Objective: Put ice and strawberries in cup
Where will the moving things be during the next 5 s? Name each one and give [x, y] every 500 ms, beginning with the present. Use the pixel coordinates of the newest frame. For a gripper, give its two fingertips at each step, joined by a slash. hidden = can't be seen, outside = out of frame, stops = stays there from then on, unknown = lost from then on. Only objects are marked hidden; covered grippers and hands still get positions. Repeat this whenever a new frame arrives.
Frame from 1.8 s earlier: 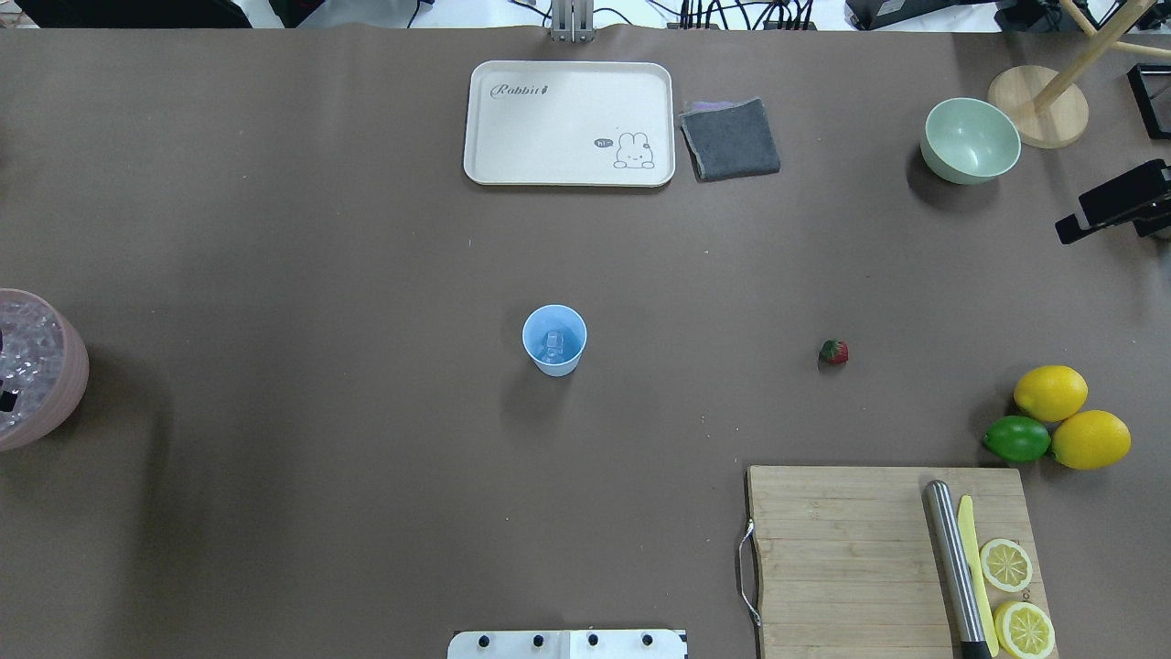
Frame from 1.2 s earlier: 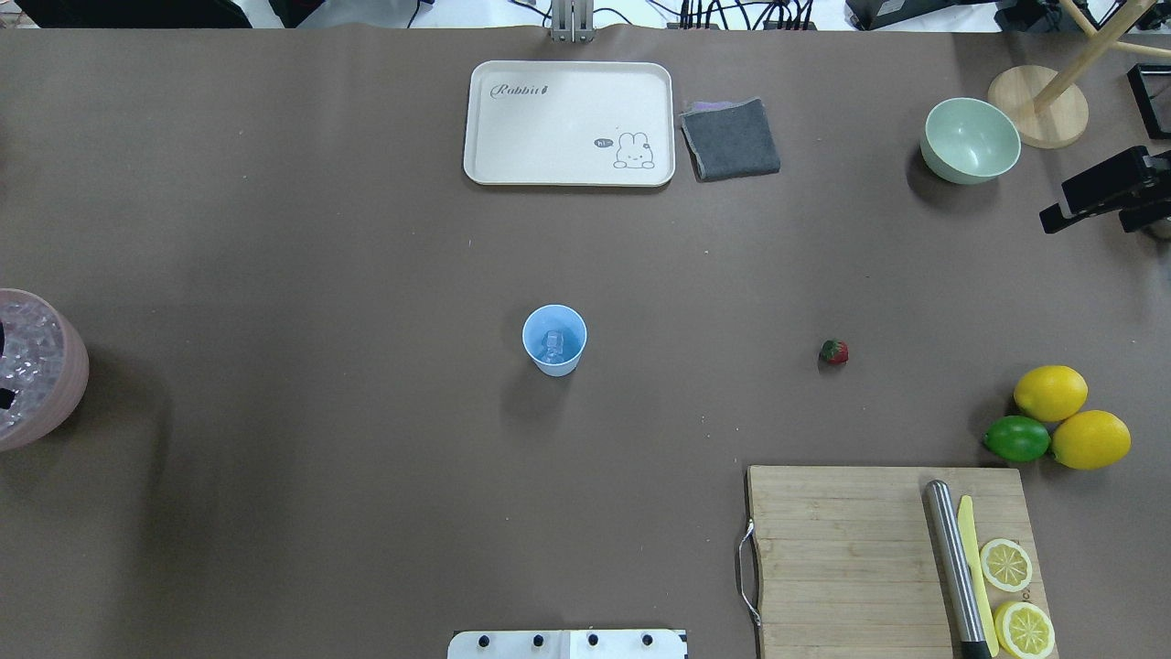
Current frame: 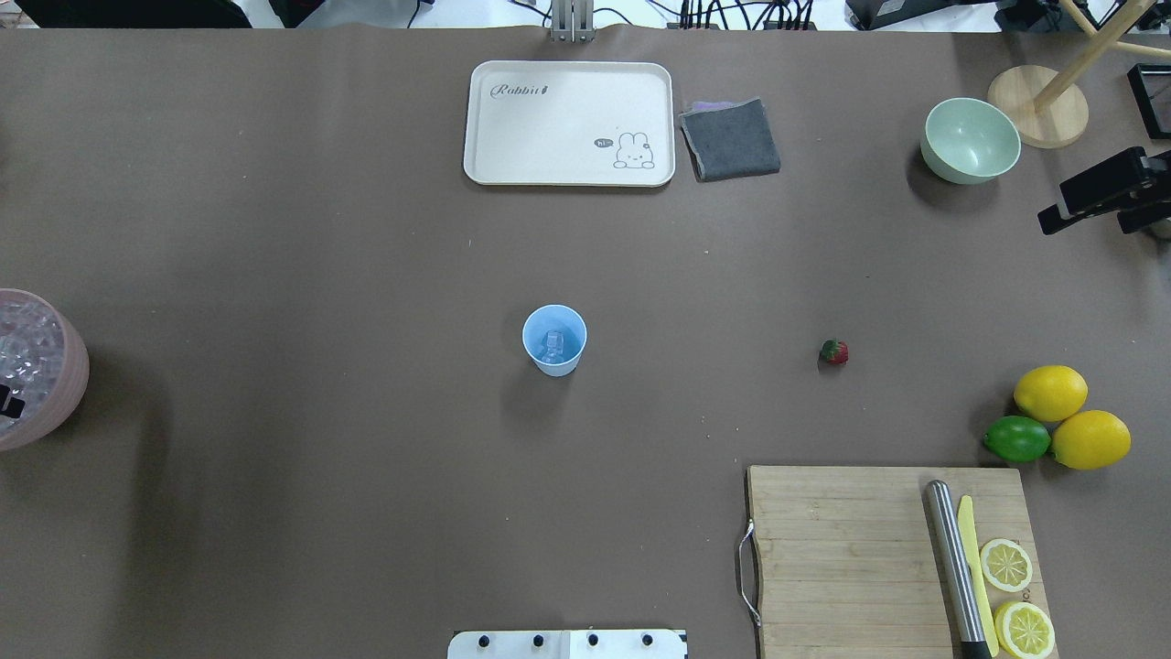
clear ice cube: hidden hidden hidden hidden [139, 189] [296, 225] [446, 275] [528, 322] [556, 344] stops
robot's left gripper: outside/[16, 423] outside/[13, 425] [12, 413]/[29, 414] outside/[11, 320] [86, 203]/[106, 207] [312, 231]/[334, 234] [485, 295]/[507, 296] [541, 325]/[562, 326] [521, 325]/[585, 328] [372, 248]/[446, 260] [25, 164]/[103, 189]
robot's right gripper: [1046, 227]/[1121, 225] [1046, 228]/[1121, 228] [1043, 232]/[1118, 232] [1041, 241]/[1115, 241] [1039, 244]/[1113, 244] [1029, 248]/[1103, 247] [1026, 250]/[1100, 248] [1023, 252]/[1097, 250] [1023, 253]/[1096, 251] [1030, 249]/[1105, 245] [1082, 223]/[1156, 211]

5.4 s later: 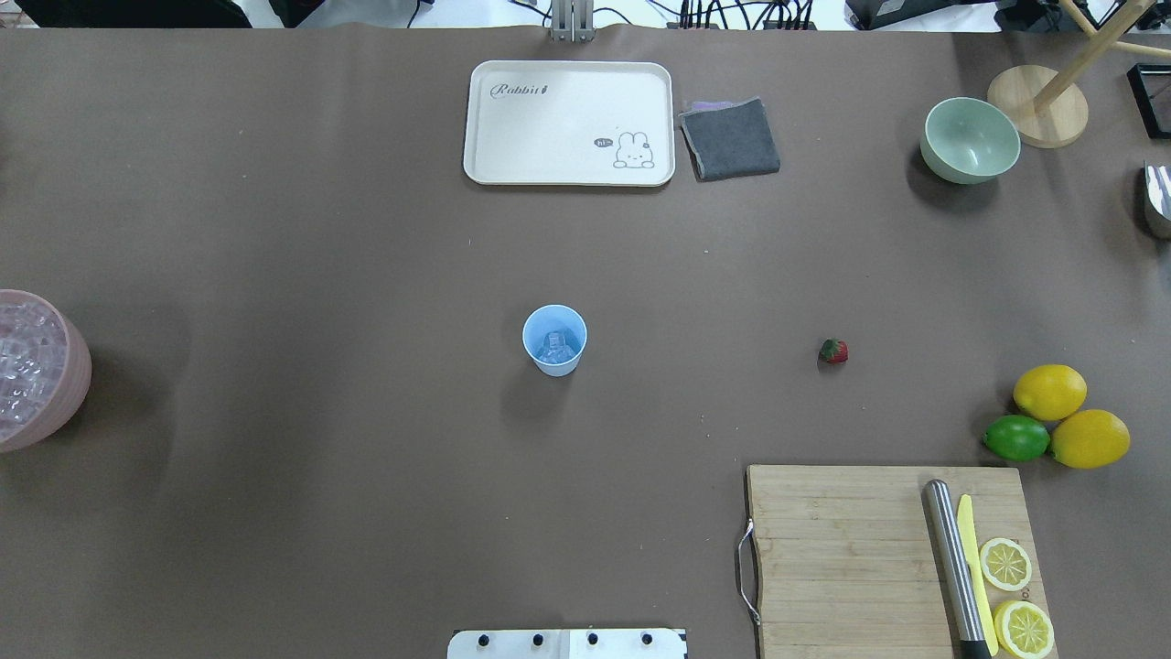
robot's right gripper: outside outside outside [1147, 271]/outside [943, 320]/[1009, 309] [853, 357]/[910, 345] [819, 372]/[868, 356] [820, 361]/[863, 345] [813, 356]/[854, 339] [820, 355]/[856, 341] [813, 346]/[834, 338]

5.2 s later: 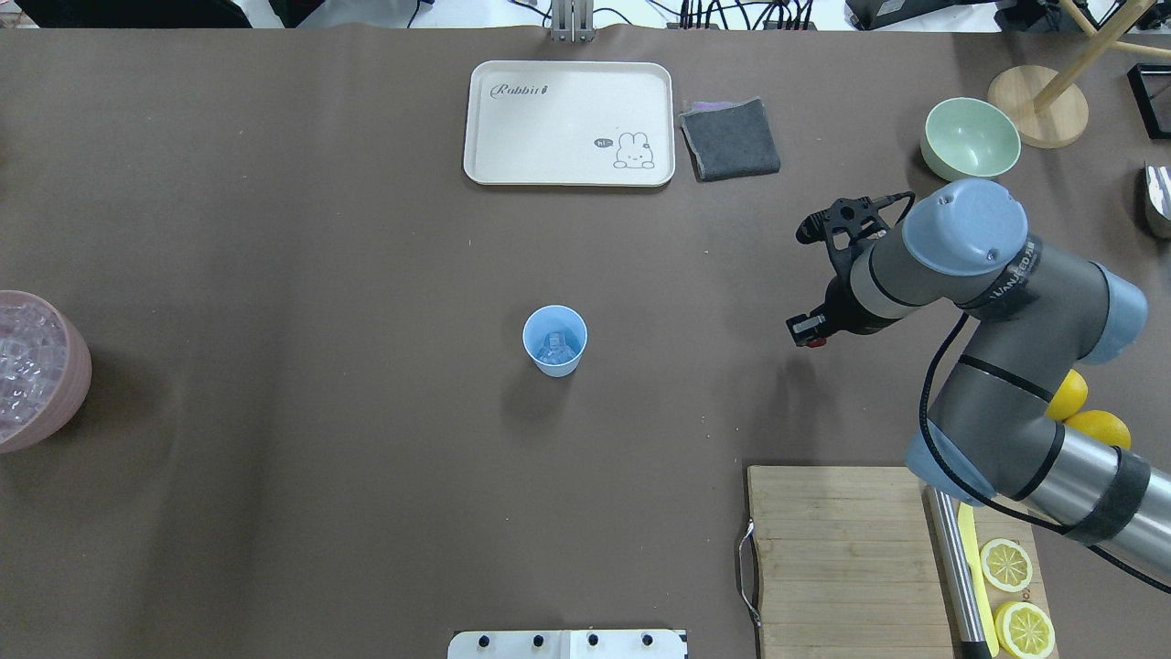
red strawberry: [816, 335] [671, 318] [577, 324] [553, 324] [549, 335] [545, 344] stops
robot's right gripper: [790, 333]/[811, 326] [655, 315]/[681, 311] [549, 321]/[576, 320] [535, 321]/[562, 321] [511, 317]/[577, 318] [628, 248]/[702, 248] [965, 179]/[1037, 167] outside outside outside outside

